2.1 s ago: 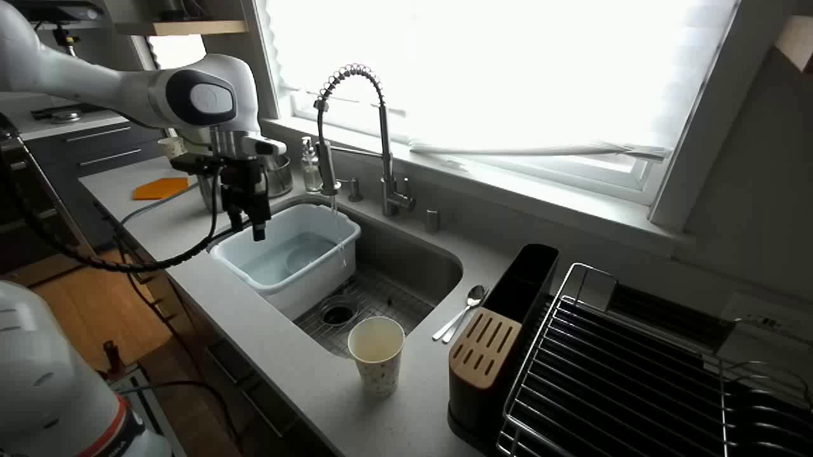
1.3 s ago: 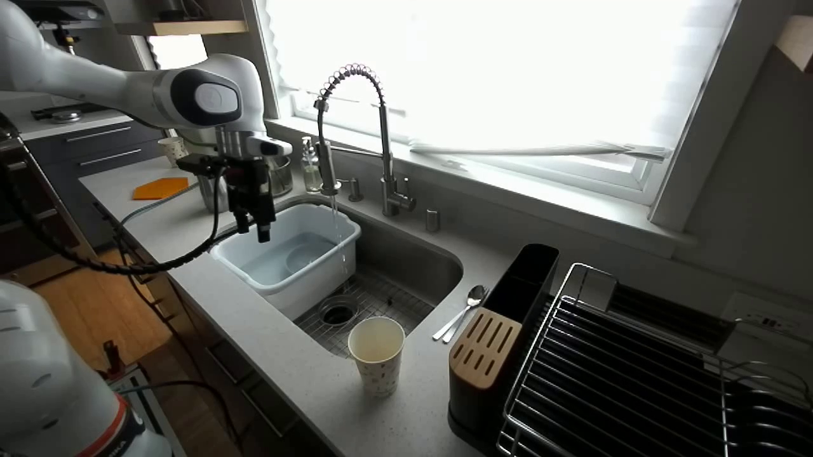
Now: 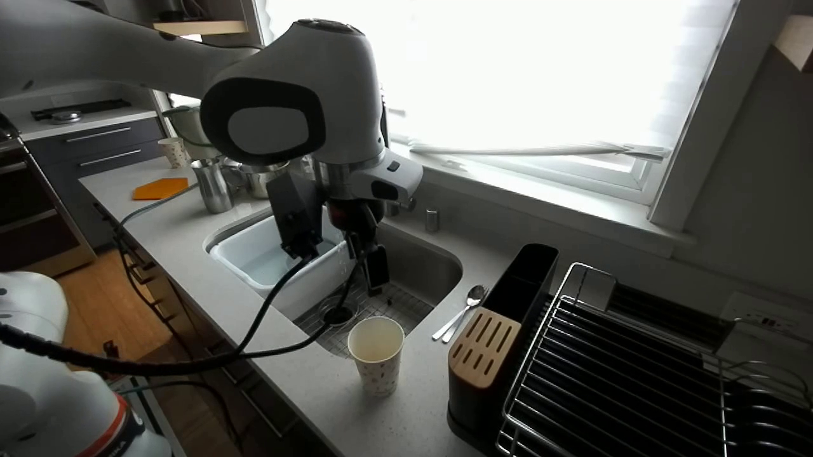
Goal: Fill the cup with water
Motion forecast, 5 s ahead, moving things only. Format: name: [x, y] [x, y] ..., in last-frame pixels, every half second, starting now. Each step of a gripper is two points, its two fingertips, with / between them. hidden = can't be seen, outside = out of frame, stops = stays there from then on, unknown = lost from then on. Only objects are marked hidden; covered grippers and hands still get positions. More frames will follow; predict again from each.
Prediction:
patterned paper cup: [377, 354] [377, 354] [377, 354] [377, 354] [377, 346] [377, 317] [358, 270] [351, 258] [349, 249] [346, 239] [344, 230]
gripper: [375, 295]/[356, 260] [380, 316]/[366, 276] [391, 368]/[379, 318] [399, 395]/[385, 349] [396, 373]/[391, 358] [390, 332]/[390, 331] [371, 276]/[371, 275] [363, 260]/[363, 260] [360, 246]/[360, 246] [357, 231]/[356, 230] [359, 227]/[358, 226]

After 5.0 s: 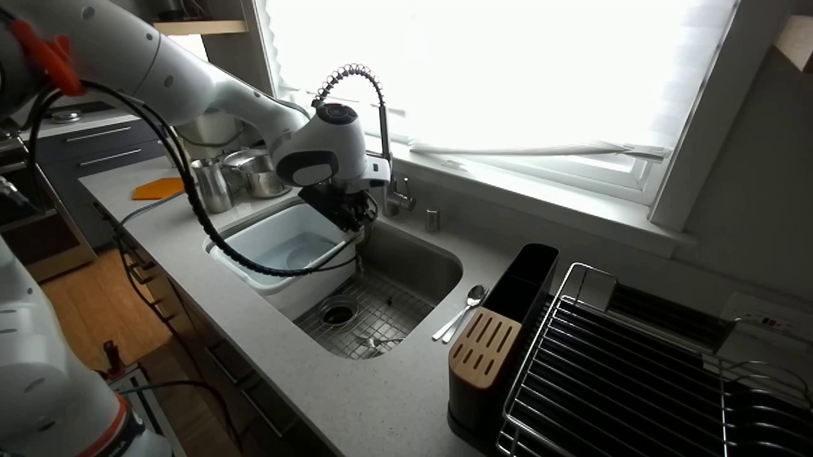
patterned paper cup: [344, 230] [344, 230] [343, 230] [343, 230] [343, 230] [343, 231] [343, 232] [341, 235] [341, 244] [354, 260] [374, 261]
gripper: [359, 227]/[358, 226] [357, 228]/[357, 227] [357, 228]/[357, 227] [356, 228]/[356, 228] [355, 229]/[354, 229] [354, 231]/[354, 230] [353, 232]/[353, 232] [353, 234]/[352, 234] [351, 252]/[350, 252] [368, 265]/[368, 264] [386, 264]/[386, 264]

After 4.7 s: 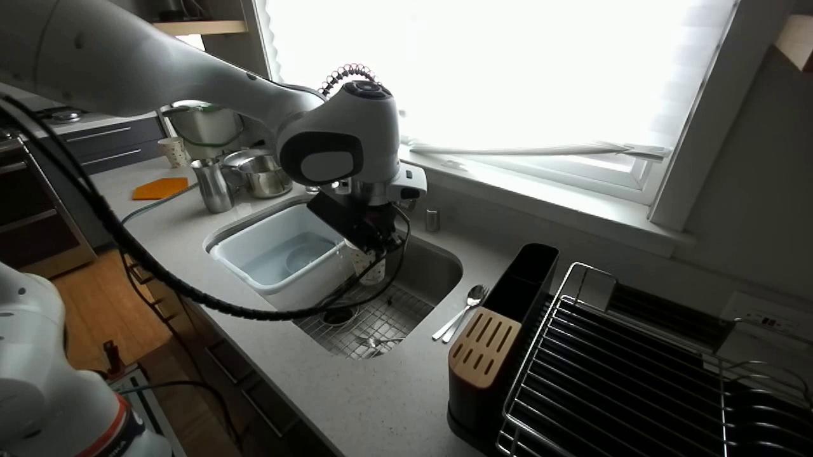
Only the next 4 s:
patterned paper cup: [366, 255] [381, 266] [389, 294] [396, 324] [394, 334] [393, 341] stops
gripper: [379, 261]/[379, 261] [389, 277]/[389, 276] [395, 316]/[395, 315] [391, 340]/[391, 339] [388, 357]/[388, 356] [386, 368]/[391, 354] [392, 355]/[404, 314] [374, 296]/[385, 254] [366, 237]/[367, 204]

